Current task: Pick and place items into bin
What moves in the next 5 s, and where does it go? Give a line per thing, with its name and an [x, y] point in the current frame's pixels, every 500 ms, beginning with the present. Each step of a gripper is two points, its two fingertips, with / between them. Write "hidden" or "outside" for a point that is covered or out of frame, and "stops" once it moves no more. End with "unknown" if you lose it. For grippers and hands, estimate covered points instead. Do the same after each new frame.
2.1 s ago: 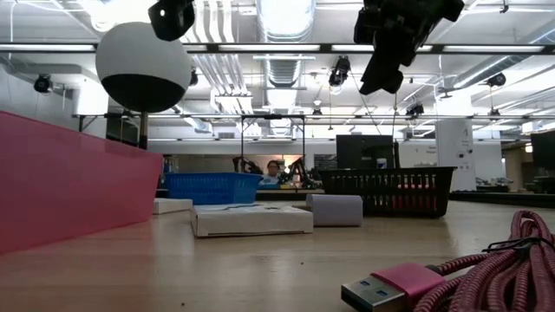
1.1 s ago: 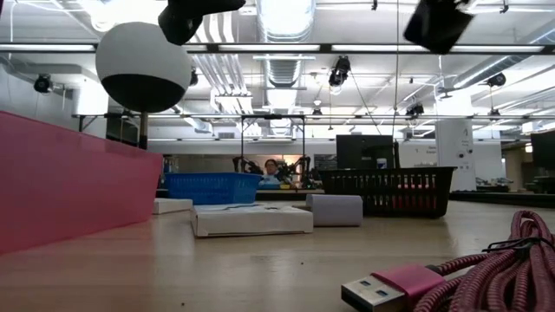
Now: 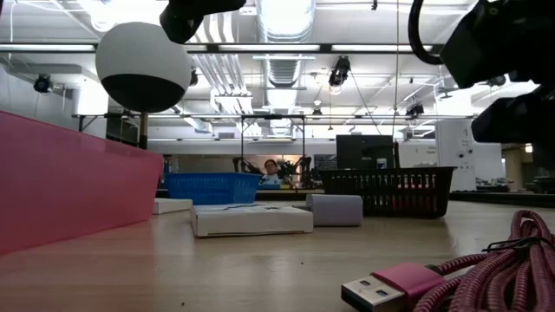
teal bundled cable: hidden hidden hidden hidden hidden [539, 144] [428, 68] [319, 14] [311, 13] [302, 11] [295, 10]
robot's left gripper: outside outside outside outside outside outside outside outside outside outside [292, 14]/outside
robot's right gripper: outside outside outside outside outside [506, 135]/[504, 135] [358, 13]/[357, 14] outside outside outside outside

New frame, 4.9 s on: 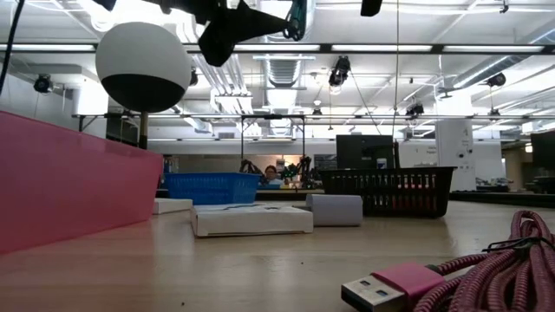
teal bundled cable: [296, 10] [293, 9] [291, 9] [285, 8] [267, 10] [249, 12] [225, 20] [162, 63] [118, 119] hidden hidden
robot's left gripper: [290, 11]/outside [293, 29]/[299, 6] [295, 22]/outside [297, 16]/[299, 6] [295, 15]/[295, 12] [272, 17]/[273, 15] [211, 31]/[211, 28] [111, 78]/[109, 76] [33, 129]/[29, 128] [10, 138]/[5, 137] [3, 152]/outside
robot's right gripper: outside outside outside outside outside outside outside/[312, 3] outside/[313, 13] outside/[315, 22] outside/[316, 26] [314, 7]/[318, 32]

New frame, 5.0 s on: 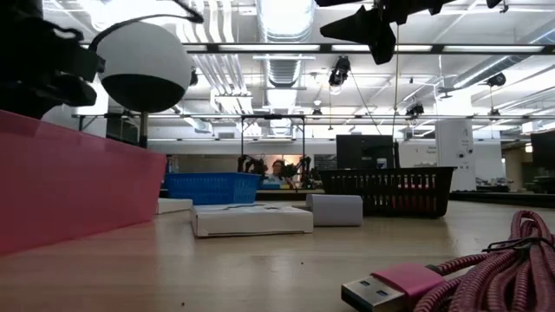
robot's left gripper: [3, 152]/outside [7, 175]/outside [18, 169]/outside [111, 87]/[90, 69] [195, 5]/outside [199, 16]/outside [199, 17]/outside [194, 35]/[190, 16] stops
robot's right gripper: [314, 7]/[318, 32] [314, 6]/[318, 33] [314, 6]/[318, 33] [314, 6]/[318, 33] outside/[322, 8] outside outside outside outside outside outside

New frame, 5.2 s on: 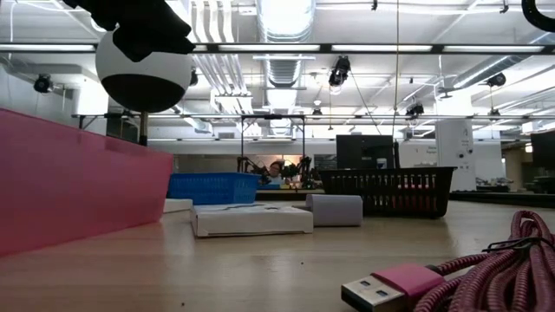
light grey bundled cable: hidden [531, 156] [399, 40] hidden hidden hidden hidden hidden hidden hidden hidden
robot's left gripper: [194, 35]/[190, 17] [194, 35]/[190, 16] [195, 33]/[191, 14] outside outside outside outside outside outside outside [136, 54]/[136, 53]
robot's right gripper: outside outside [339, 14]/[340, 17] outside outside outside outside outside outside outside outside/[268, 9]

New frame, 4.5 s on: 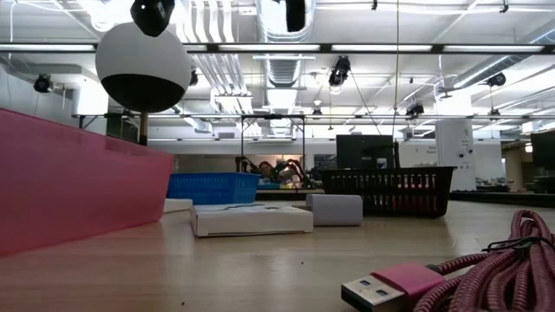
robot's left gripper: outside [136, 54]/[136, 53] [64, 126]/[63, 125] [15, 189]/[9, 188] [12, 181]/outside [94, 79]/[79, 61] [130, 33]/[120, 15] [131, 35]/[122, 18] [131, 36]/[122, 18] [131, 37]/[121, 20] [140, 26]/[132, 7]
robot's right gripper: outside outside/[268, 9] [262, 11]/[269, 31] [263, 14]/[270, 34] [264, 15]/[270, 34] outside [477, 66]/[414, 104] outside/[506, 230] outside/[530, 260] outside [355, 61]/[354, 63]

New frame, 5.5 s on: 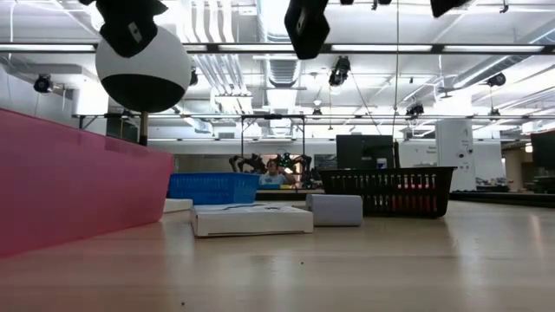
pink braided USB cable: hidden hidden hidden [231, 2] [231, 2] [231, 2] [223, 5] [165, 22] [64, 70] [66, 100] [71, 124]
robot's left gripper: outside outside outside outside outside outside outside outside [89, 47]/[88, 44] [29, 136]/[27, 134] [23, 160]/[12, 152]
robot's right gripper: outside outside outside outside outside outside outside/[232, 12] [243, 51]/[250, 80] [247, 60]/[254, 88] [253, 74]/[259, 99] [253, 75]/[260, 101]

